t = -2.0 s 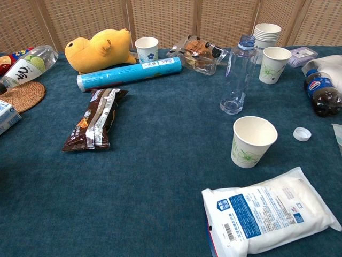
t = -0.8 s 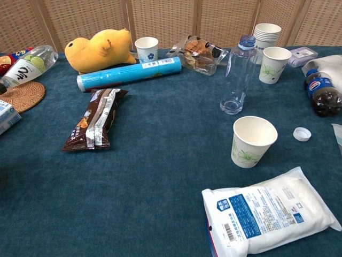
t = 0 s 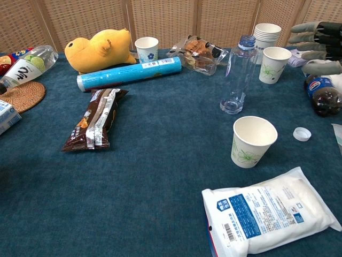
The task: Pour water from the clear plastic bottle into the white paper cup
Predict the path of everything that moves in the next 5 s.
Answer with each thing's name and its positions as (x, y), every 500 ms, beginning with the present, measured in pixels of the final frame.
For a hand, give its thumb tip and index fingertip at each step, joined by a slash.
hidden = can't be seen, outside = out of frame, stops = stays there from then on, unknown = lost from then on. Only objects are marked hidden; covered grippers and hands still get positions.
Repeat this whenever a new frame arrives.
clear plastic bottle: (238, 76) (238, 76) (238, 76) (236, 75) (238, 78) (249, 72) (278, 47) (308, 31) (306, 44) (304, 55) (298, 61)
right robot hand: (302, 69)/(292, 29) (270, 69)/(259, 35) (246, 77)/(240, 46) (230, 83)/(224, 57) (223, 82)/(221, 70) (231, 73)/(232, 67) (255, 51)/(258, 42) (281, 43)/(285, 24) (278, 62)/(282, 34) (277, 75)/(278, 43) (275, 84)/(272, 52)

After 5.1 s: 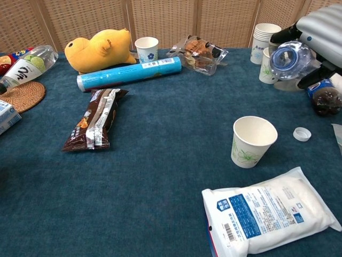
clear plastic bottle: (297, 62) (289, 76) (282, 86) (279, 84) (279, 78) (279, 74) (281, 72) (282, 79) (283, 82) (282, 83) (279, 86)
right robot hand: (274, 85)/(270, 54) (269, 99)/(261, 70) (265, 108)/(252, 80) (262, 106)/(248, 80) (263, 101)/(249, 75) (264, 96)/(251, 71) (266, 94)/(253, 69) (270, 101)/(256, 78) (272, 104)/(257, 82) (271, 105)/(256, 83) (269, 108)/(254, 86)

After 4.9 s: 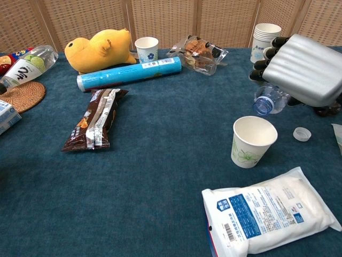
clear plastic bottle: (280, 84) (277, 93) (277, 92) (277, 88) (277, 86) (278, 88) (281, 82) (283, 66) (279, 59) (269, 64) (263, 69)
right robot hand: (269, 106)/(254, 84) (267, 114)/(252, 93) (268, 111)/(253, 92) (268, 107)/(252, 87) (268, 106)/(252, 86) (265, 110)/(249, 87) (263, 106)/(252, 77) (261, 82)/(259, 57) (255, 70)/(259, 53) (246, 69)/(251, 58) (242, 73)/(244, 66)

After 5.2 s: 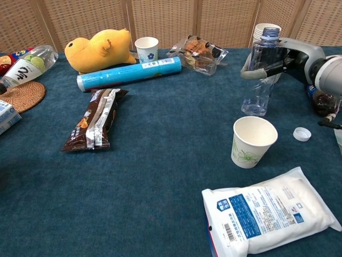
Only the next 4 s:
clear plastic bottle: (262, 72) (265, 77) (269, 79) stops
right robot hand: (241, 75)/(242, 70) (247, 78)/(245, 72) (255, 76)/(250, 68) (256, 75)/(250, 54) (258, 61)/(254, 30) (280, 33)/(277, 10) (306, 20)/(307, 0) outside outside

